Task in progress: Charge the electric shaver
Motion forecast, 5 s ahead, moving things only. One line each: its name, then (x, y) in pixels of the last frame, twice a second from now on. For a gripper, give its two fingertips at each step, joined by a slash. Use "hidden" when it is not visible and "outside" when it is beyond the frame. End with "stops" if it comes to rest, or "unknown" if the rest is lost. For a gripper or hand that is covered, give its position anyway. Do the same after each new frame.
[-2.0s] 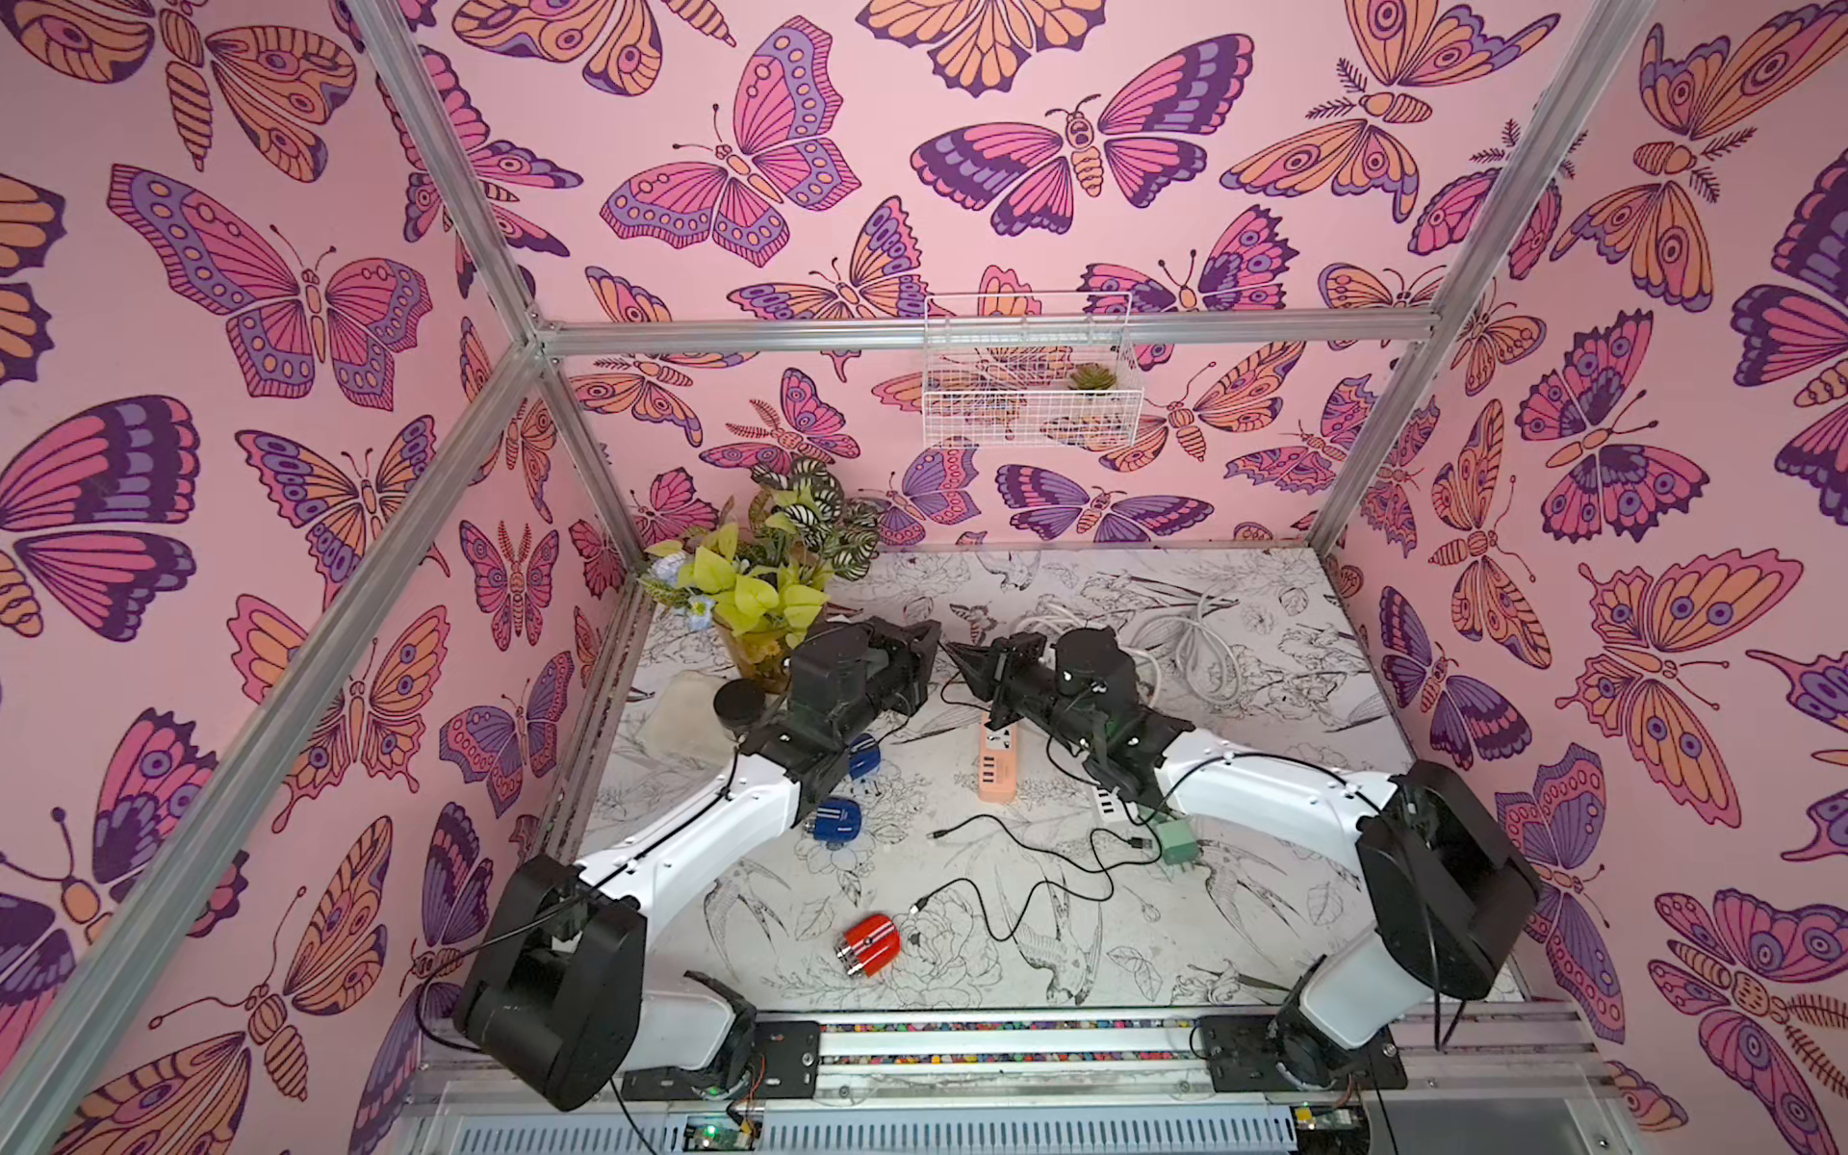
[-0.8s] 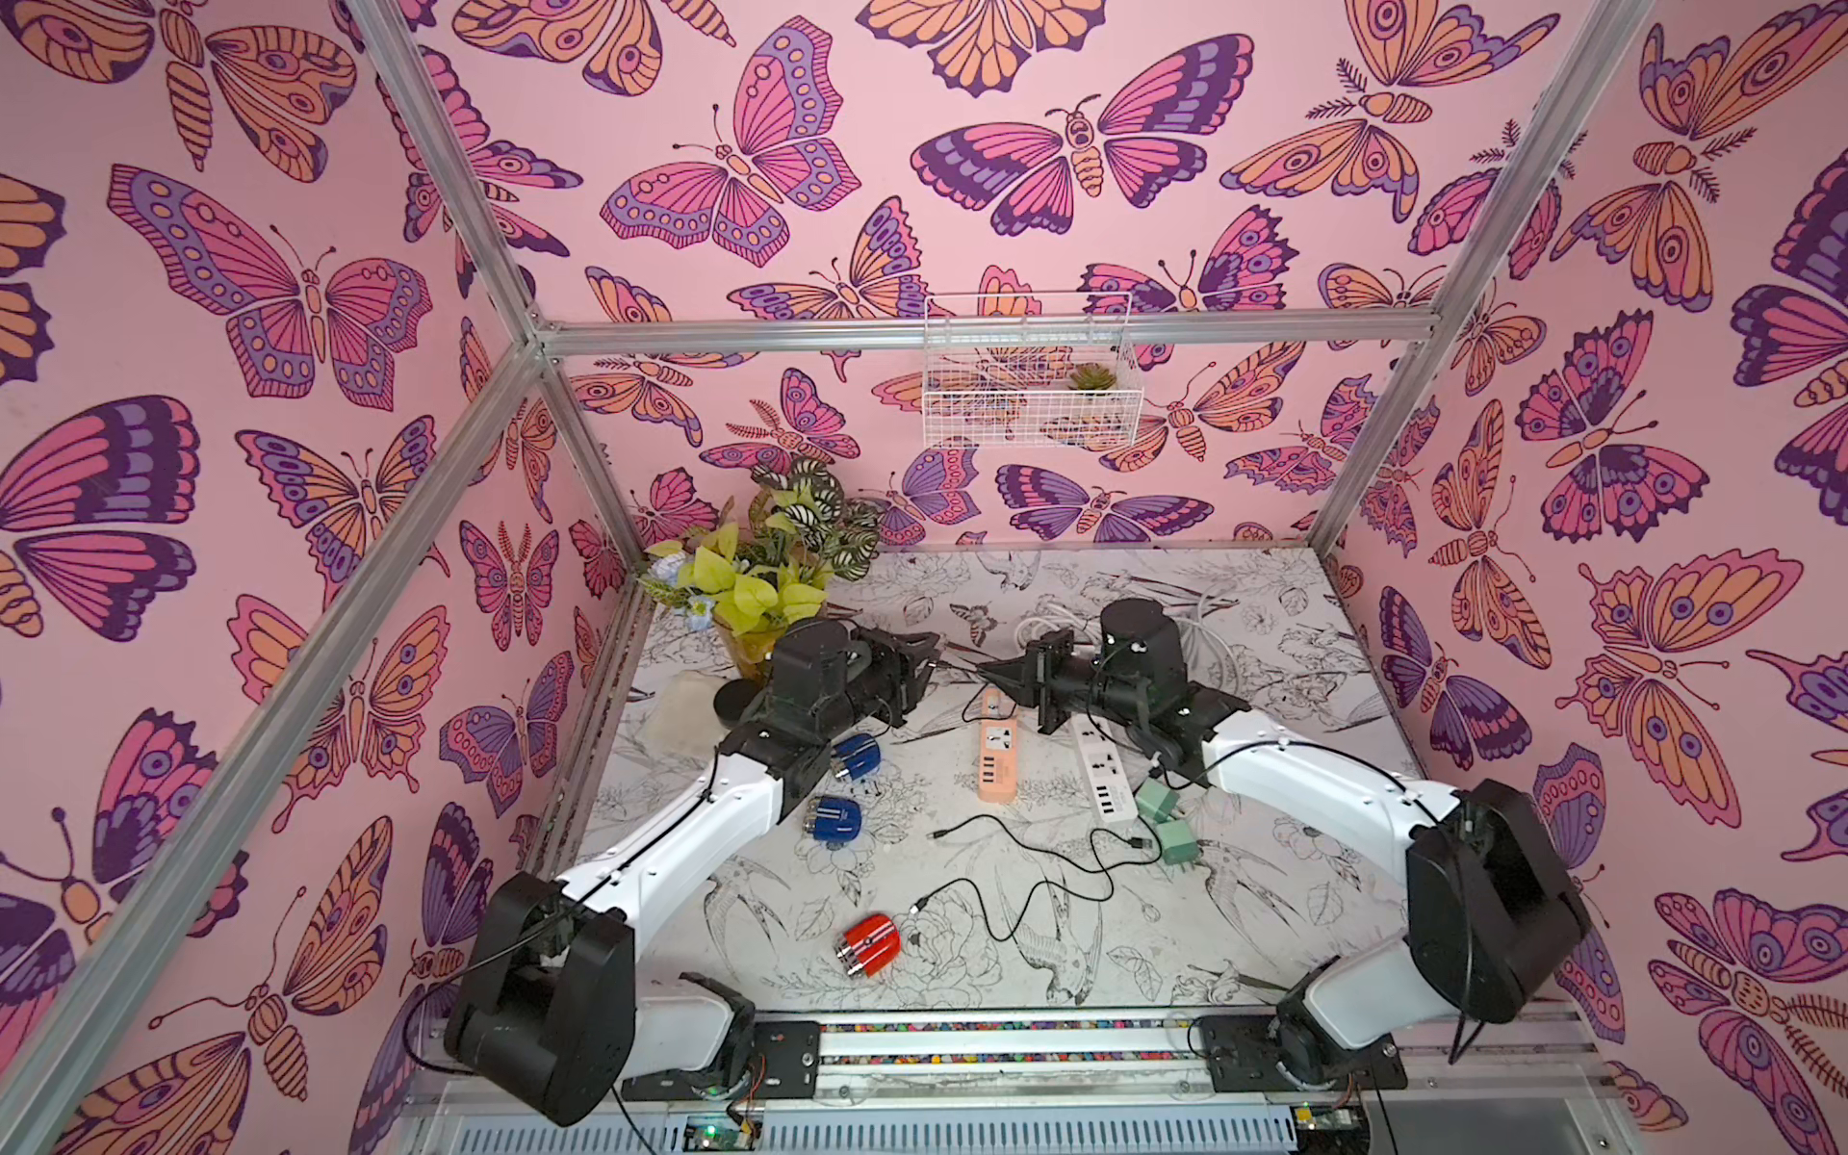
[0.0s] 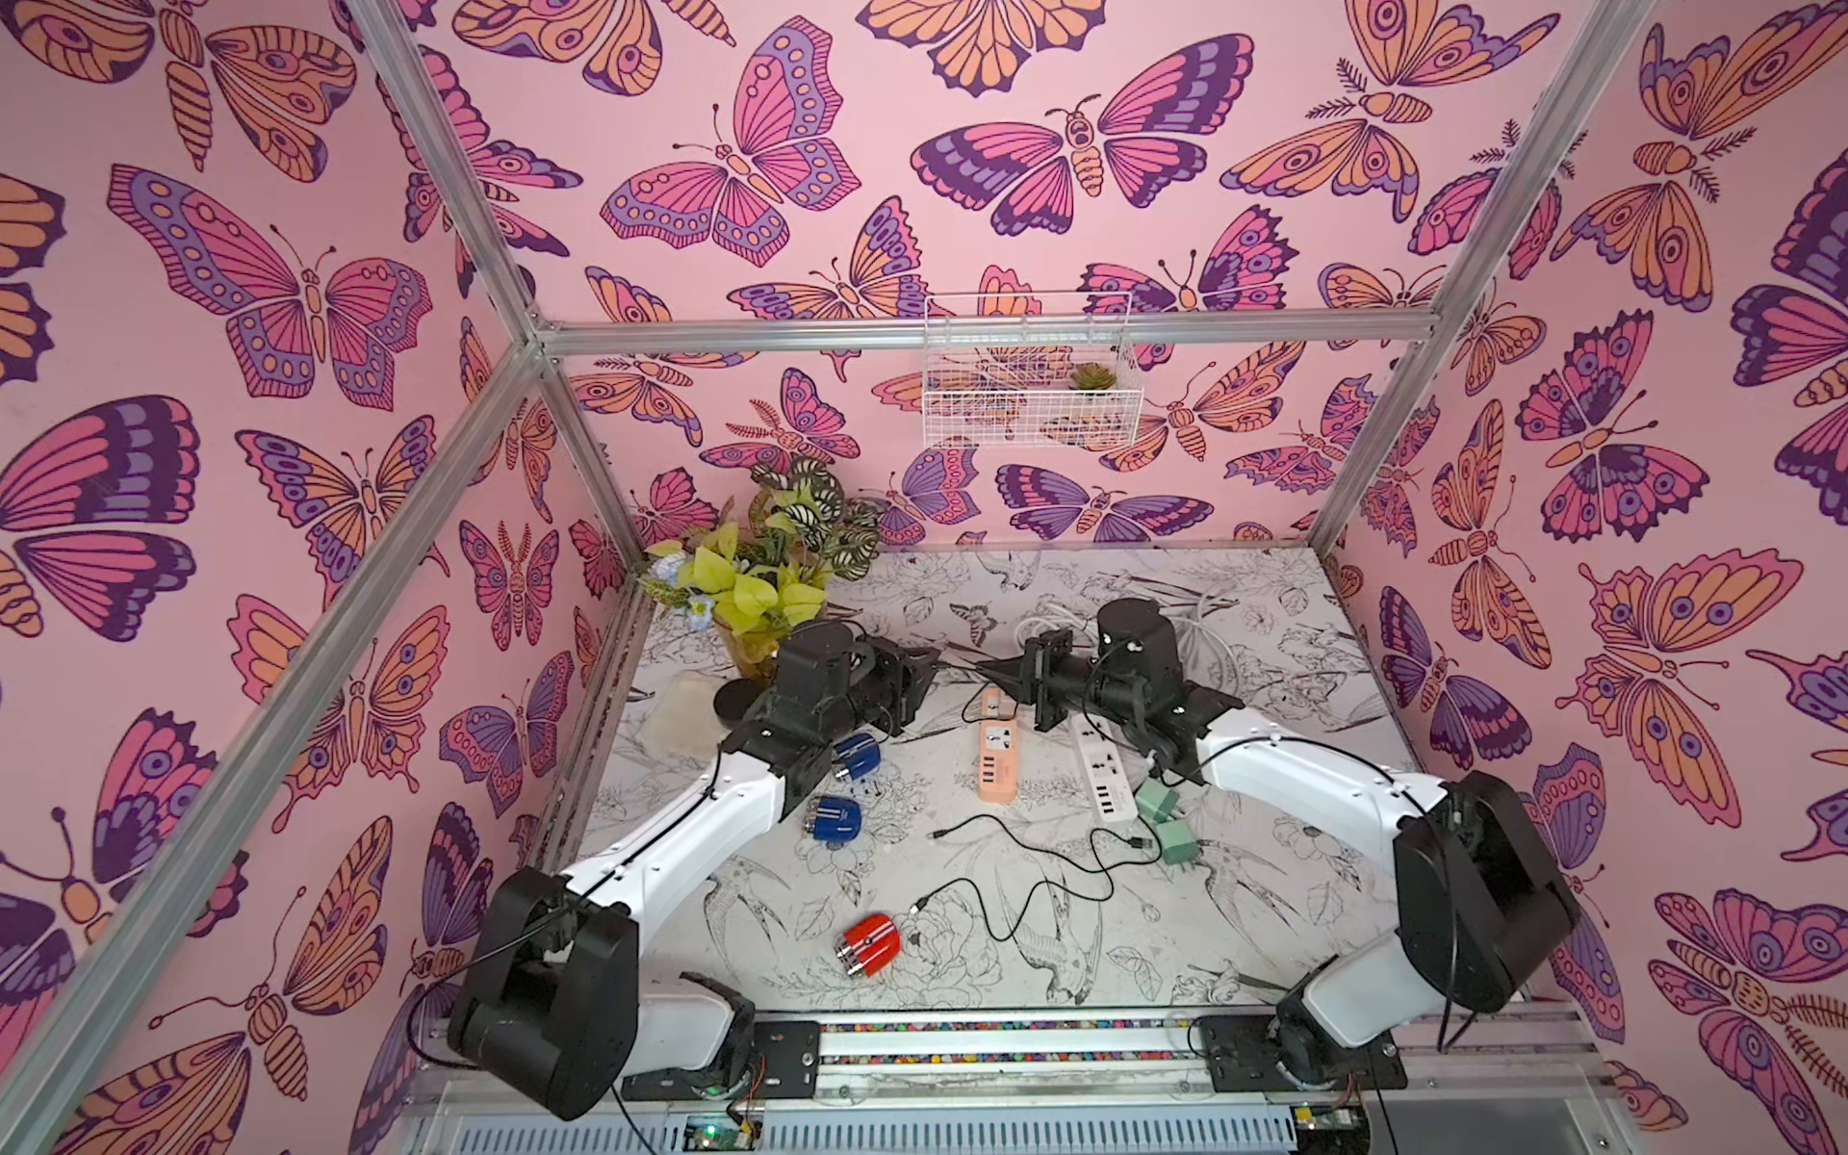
short black charging cable: (956, 707) (962, 710) (964, 716) (969, 716) (973, 716) (992, 711) stops
robot's left gripper: (936, 661)/(937, 651) (936, 659)/(936, 658) (937, 658)/(937, 657) (938, 658)/(938, 657) (939, 658)/(939, 657) (921, 697)/(929, 658) (863, 777)/(864, 729) (859, 776)/(851, 731) (850, 774)/(843, 742) stops

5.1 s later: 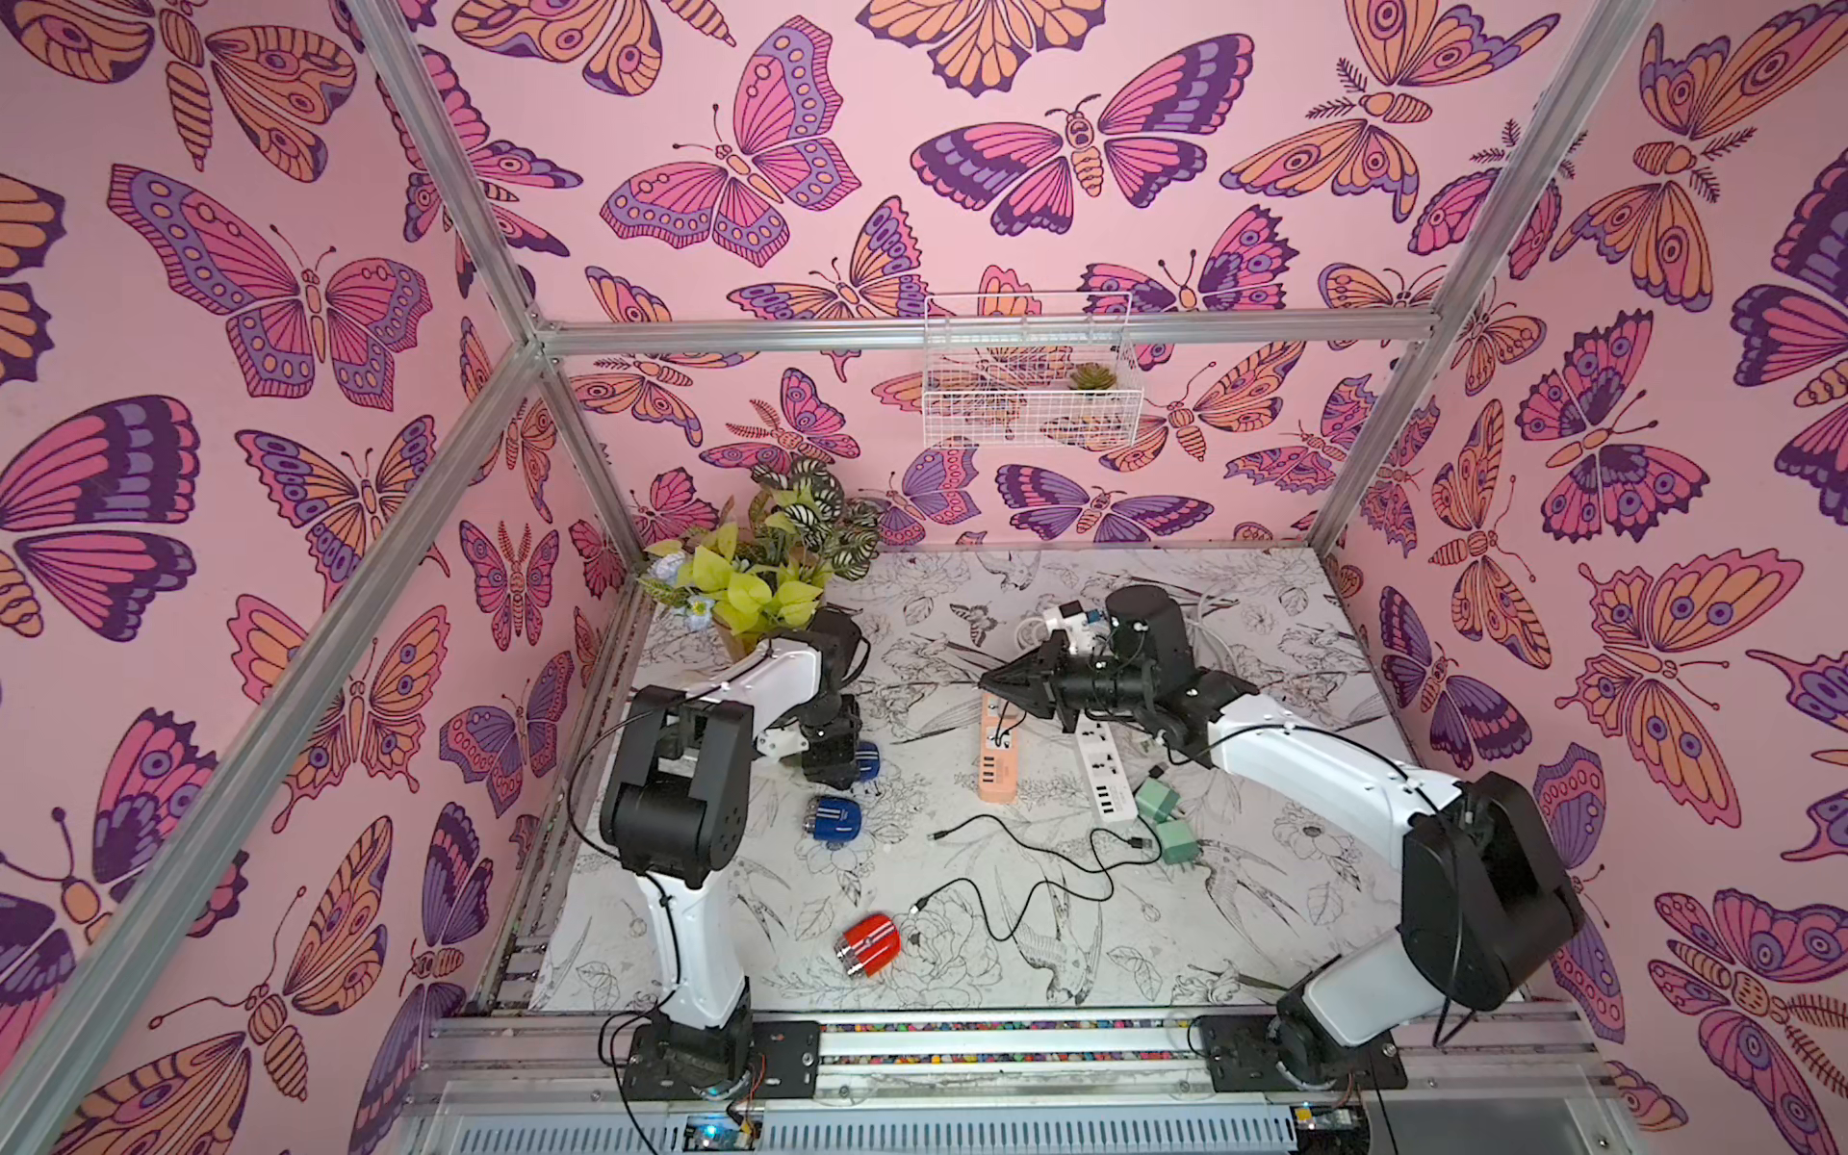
blue electric shaver: (858, 759) (891, 714) (901, 701) stops
robot's left gripper: (846, 785)/(847, 750) (885, 734)/(889, 690) (905, 719)/(904, 675) (906, 722)/(905, 678) (910, 724)/(910, 680) (909, 725)/(909, 681) (910, 726)/(909, 682) (911, 729)/(910, 685) (908, 723)/(907, 679) stops
robot's right gripper: (983, 679)/(985, 682) (989, 692)/(990, 693) (959, 697)/(960, 698) (946, 682)/(948, 683) (943, 689)/(945, 690) (942, 690)/(943, 691) (941, 691)/(943, 692) (941, 693)/(943, 694) (936, 688)/(938, 689) stops

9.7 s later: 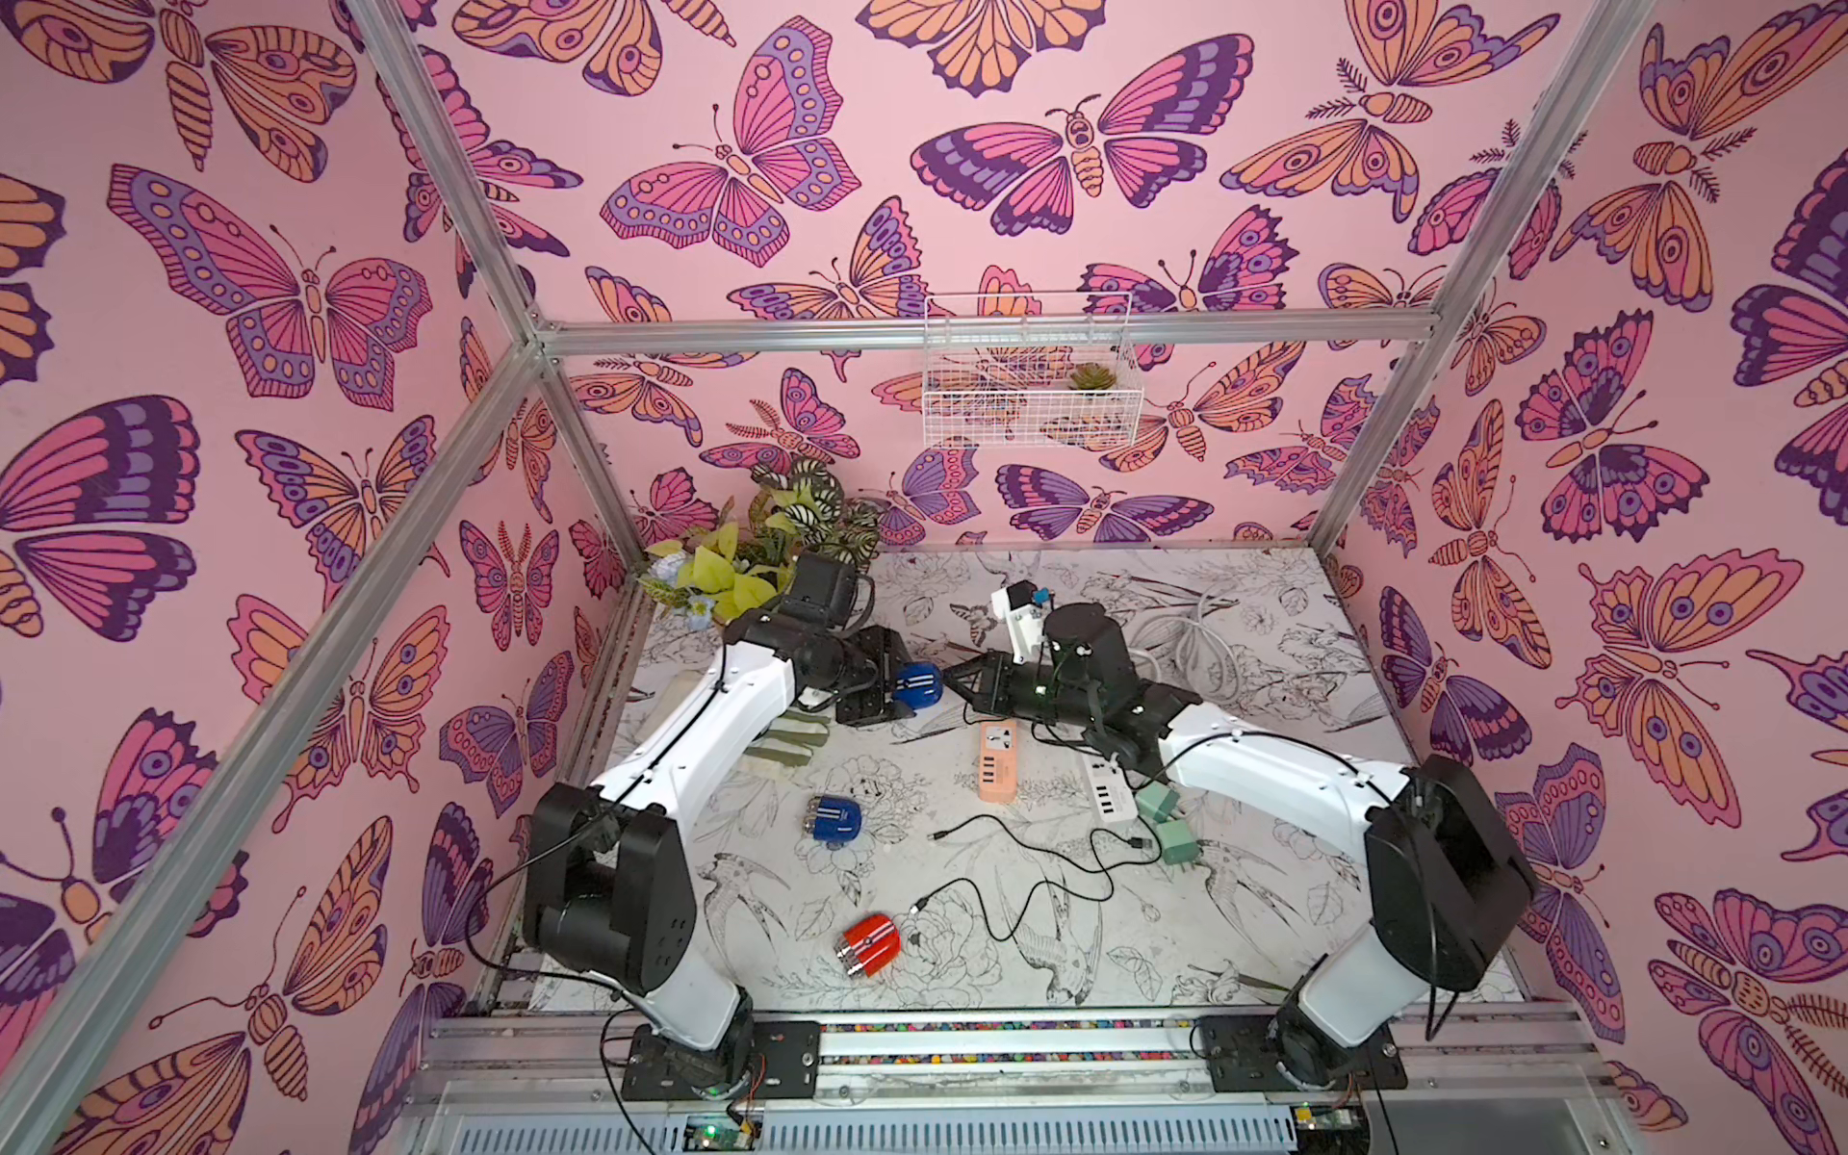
blue electric shaver: (915, 684) (915, 684) (913, 679) (922, 681) (928, 683) (929, 687) (903, 710) (869, 739) stops
robot's left gripper: (916, 712)/(914, 669) (915, 711)/(913, 668) (918, 705)/(916, 662) (926, 709)/(924, 666) (940, 714)/(939, 670) (934, 711)/(932, 668) (872, 735)/(872, 694) (859, 760)/(860, 724) (856, 768)/(856, 728) (857, 765)/(863, 704) (868, 773)/(886, 709)
robot's right gripper: (941, 677)/(943, 678) (941, 677)/(943, 677) (934, 670)/(936, 670) (945, 673)/(947, 674) (942, 681)/(965, 689) (984, 682)/(1005, 697) (1035, 671)/(1055, 684) (1070, 673)/(1090, 688) (1077, 675)/(1097, 690) (1108, 691)/(1132, 710) (1171, 751)/(1192, 771)

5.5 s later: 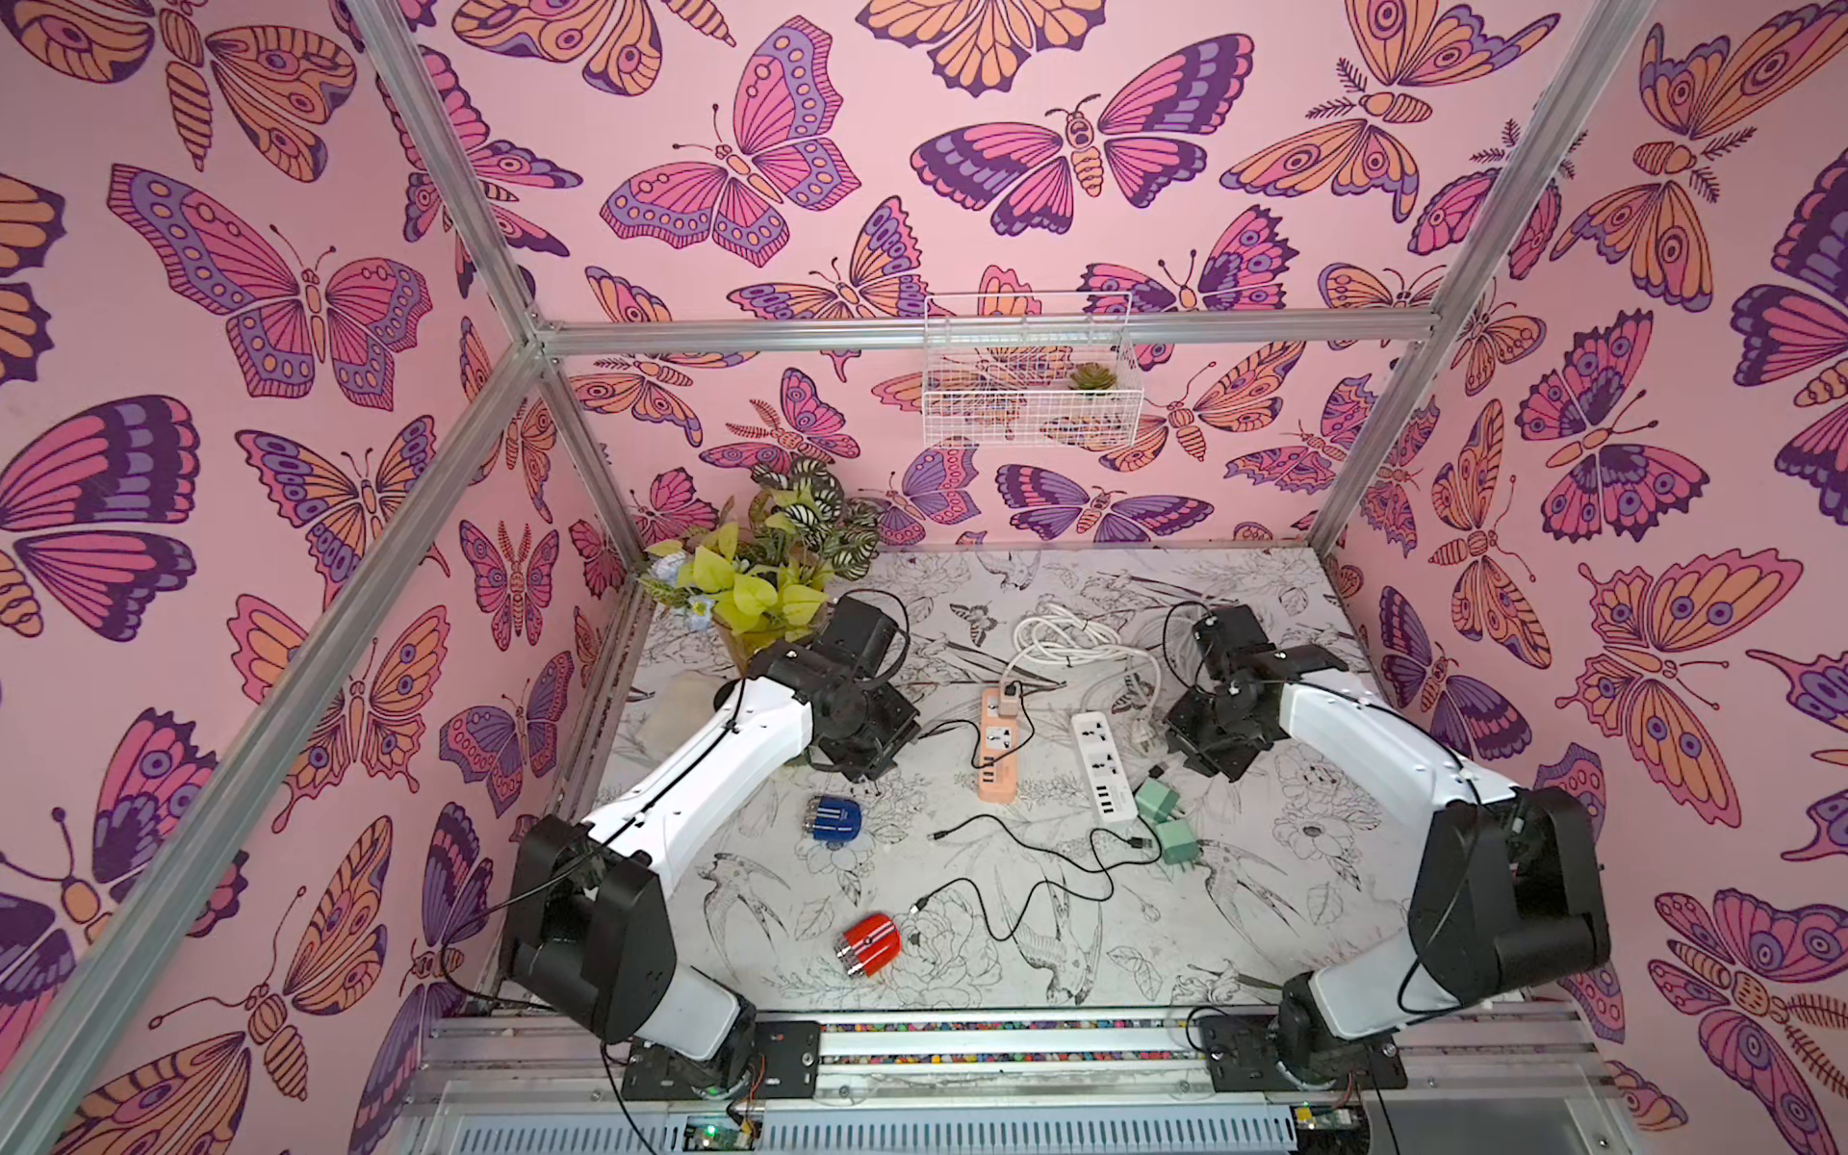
wavy black USB cable: (1034, 884) (1034, 884) (1034, 884) (1034, 884) (1034, 884) (1034, 882) (1030, 866) (1023, 839) (1011, 791) (1004, 778) (998, 768)
robot's left gripper: (895, 762)/(913, 742) (929, 763)/(942, 755) (940, 773)/(952, 766) (940, 776)/(951, 769) (941, 776)/(951, 770) (940, 779)/(950, 773) (941, 778)/(950, 772) (949, 760)/(959, 753) (990, 731)/(1011, 726) (1021, 742)/(1045, 743) (1044, 731)/(1046, 731)
robot's right gripper: (1170, 751)/(1183, 763) (1145, 825)/(1165, 839) (1139, 838)/(1159, 854) (1144, 857)/(1165, 874) (1118, 837)/(1141, 858) (1078, 829)/(1102, 845) (1087, 844)/(1093, 846) (1083, 766)/(1085, 767) (1051, 709)/(1052, 710) stops

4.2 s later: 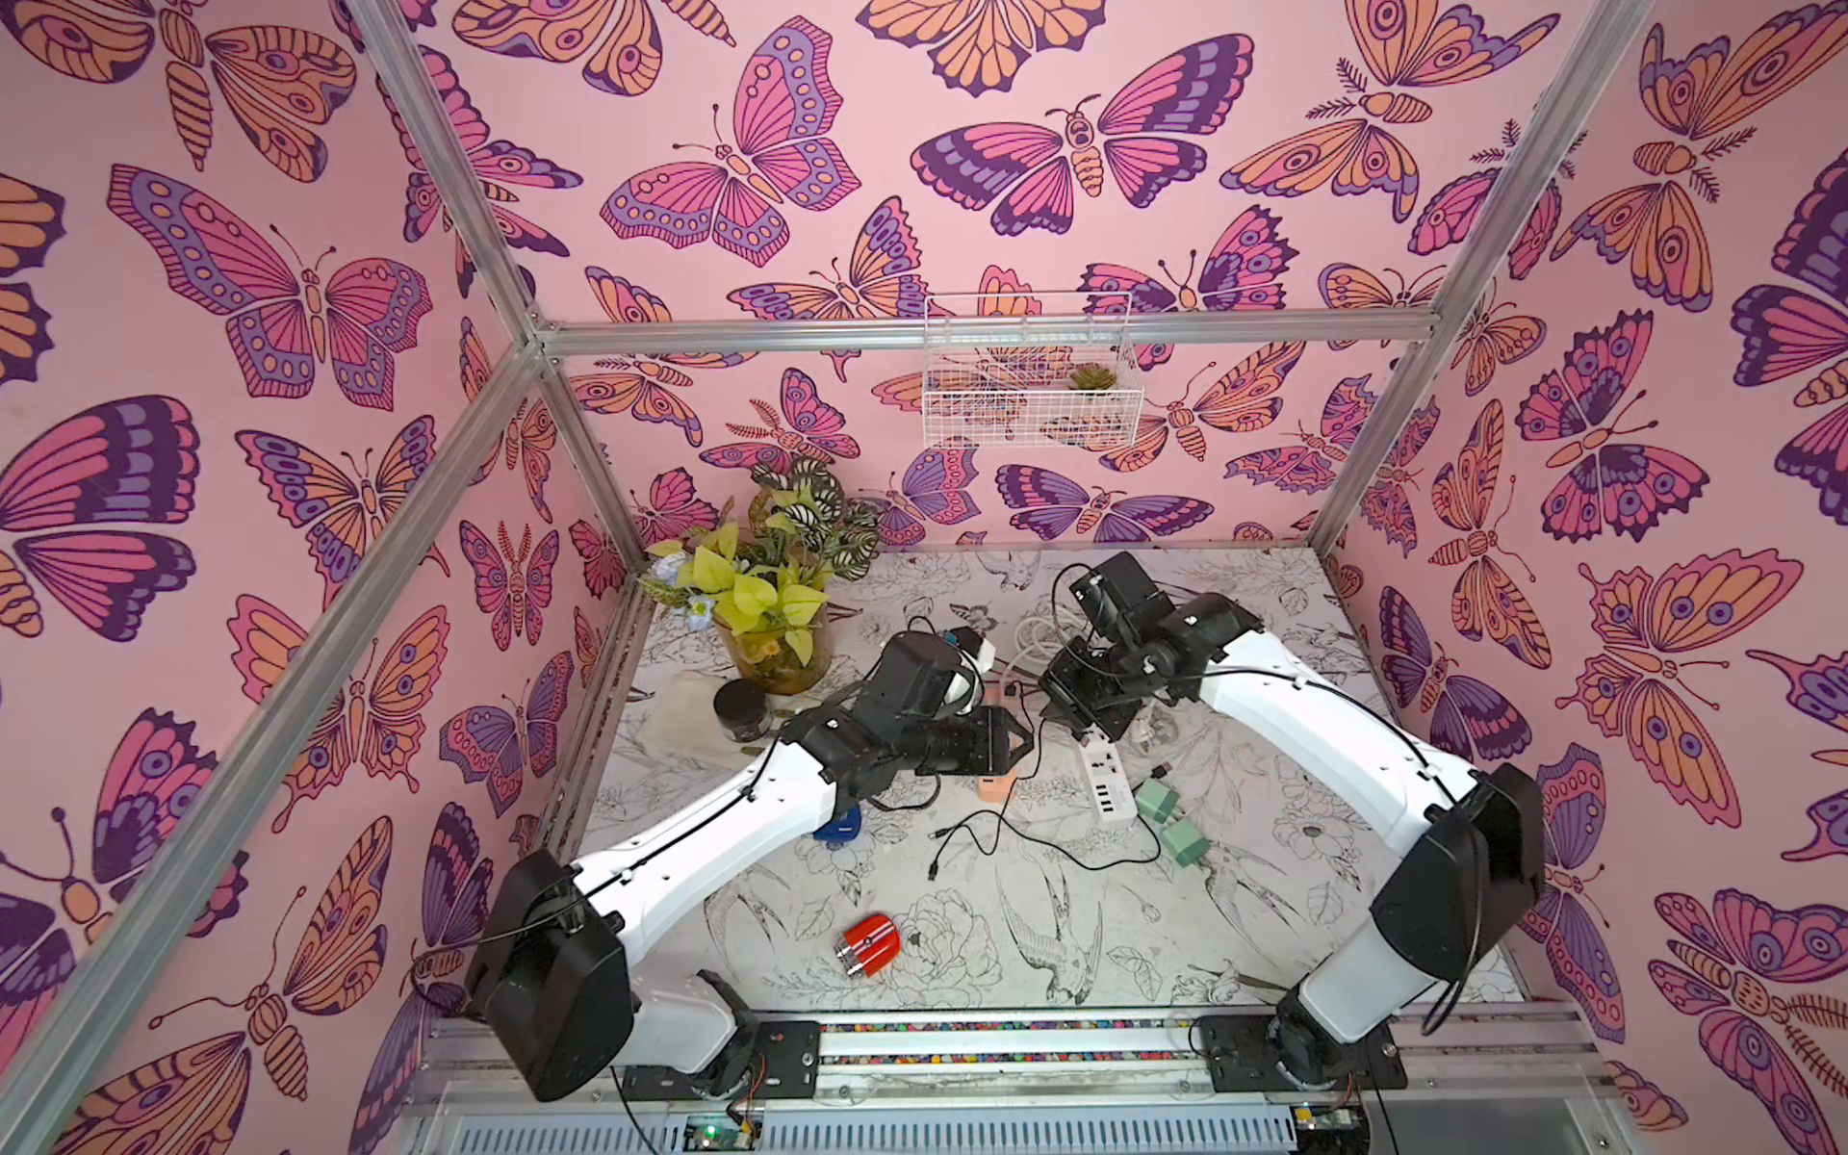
wavy black USB cable: (1008, 783) (1001, 773) (995, 764) (998, 749) (999, 736) (987, 739) (983, 750) (978, 761) (984, 751) (1000, 718) (1002, 707)
robot's left gripper: (1008, 743)/(1033, 742) (1030, 739)/(1043, 739) (1039, 719)/(1039, 719) (1024, 687)/(1025, 686) (1019, 666)/(1020, 665) (997, 693)/(998, 693) (1005, 728)/(1006, 728) (1002, 725)/(1003, 726) (994, 718)/(997, 720) (969, 694)/(990, 671) (1034, 628)/(1032, 590)
robot's right gripper: (1042, 713)/(1044, 714) (1042, 710)/(1043, 712) (1037, 671)/(1057, 699) (1075, 653)/(1083, 688) (1059, 657)/(1060, 683) (1066, 653)/(1065, 702) (1044, 684)/(1043, 737) (1010, 702)/(1011, 738) (1015, 704)/(1015, 710) (1049, 590)/(1048, 594) (1036, 586)/(1035, 590)

